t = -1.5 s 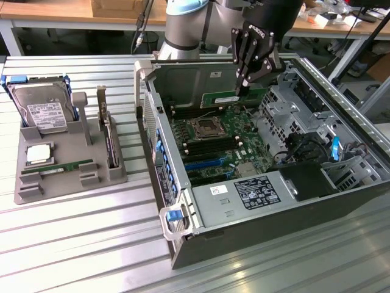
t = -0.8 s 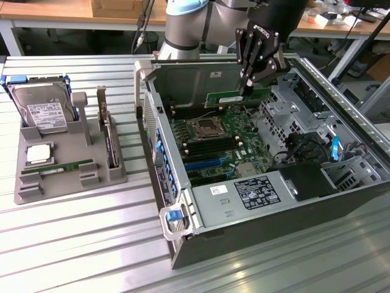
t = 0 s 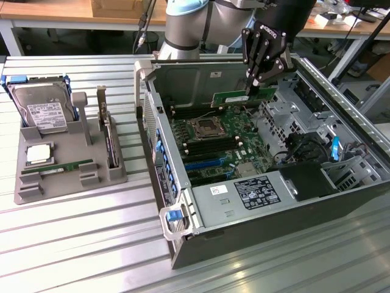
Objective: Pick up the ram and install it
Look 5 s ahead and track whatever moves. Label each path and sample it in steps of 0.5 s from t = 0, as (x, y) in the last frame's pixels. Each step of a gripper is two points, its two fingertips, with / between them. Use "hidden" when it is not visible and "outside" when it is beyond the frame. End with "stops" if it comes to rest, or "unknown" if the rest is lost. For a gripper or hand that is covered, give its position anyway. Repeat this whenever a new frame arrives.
green RAM stick: (245, 97) (248, 97) (252, 97) (255, 96) (258, 96) (260, 96) (262, 96) (265, 95) (268, 95) stops
gripper: (249, 92)/(250, 93) (253, 92)/(254, 92) (256, 91)/(257, 92) (260, 91)/(260, 92) (262, 91)/(262, 92) (264, 91)/(265, 92) (267, 91)/(267, 91) (269, 90)/(270, 91) (273, 90)/(273, 90) stops

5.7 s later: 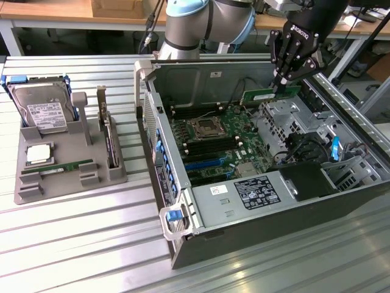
green RAM stick: (271, 95) (270, 97) (270, 98) (269, 99) (269, 100) (268, 100) stops
gripper: (275, 90)/(276, 91) (274, 92)/(275, 93) (274, 93)/(274, 94) (273, 94)/(274, 94) (273, 95)/(274, 95) (273, 95)/(273, 96) stops

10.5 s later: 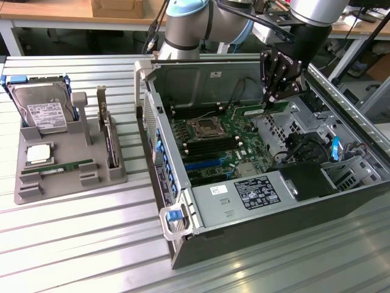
green RAM stick: (261, 110) (260, 111) (260, 112) (259, 113) (259, 114) (258, 116) (257, 117) (257, 118) (257, 119) stops
gripper: (265, 105)/(265, 106) (264, 107)/(265, 107) (264, 108)/(264, 108) (263, 108)/(264, 109) (263, 110)/(263, 110) (262, 111)/(262, 112) (261, 112)/(262, 113) (261, 113)/(261, 114) (260, 114)/(261, 115) stops

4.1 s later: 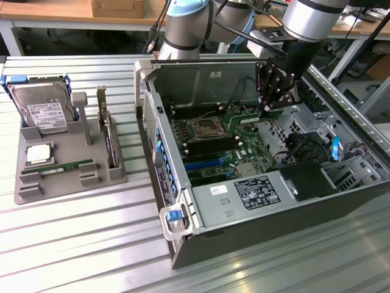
green RAM stick: (257, 119) (255, 120) (255, 121) (255, 122) (254, 123) (254, 124) (253, 124) (253, 125) stops
gripper: (260, 114)/(261, 115) (260, 115)/(260, 116) (259, 116)/(260, 117) (259, 117)/(259, 117) (258, 118)/(259, 118) (258, 118)/(258, 119) (258, 119)/(258, 120) (257, 120)/(258, 121) stops

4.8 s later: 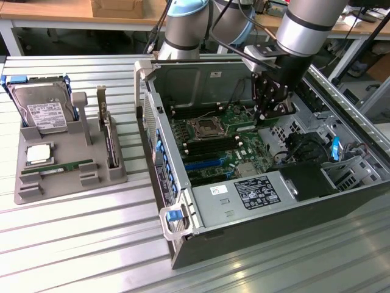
gripper: (256, 122)/(257, 123) (256, 123)/(256, 124) (255, 124)/(256, 124) (255, 124)/(255, 125) (254, 125)/(255, 126) (254, 126)/(255, 127) (254, 127)/(254, 128) stops

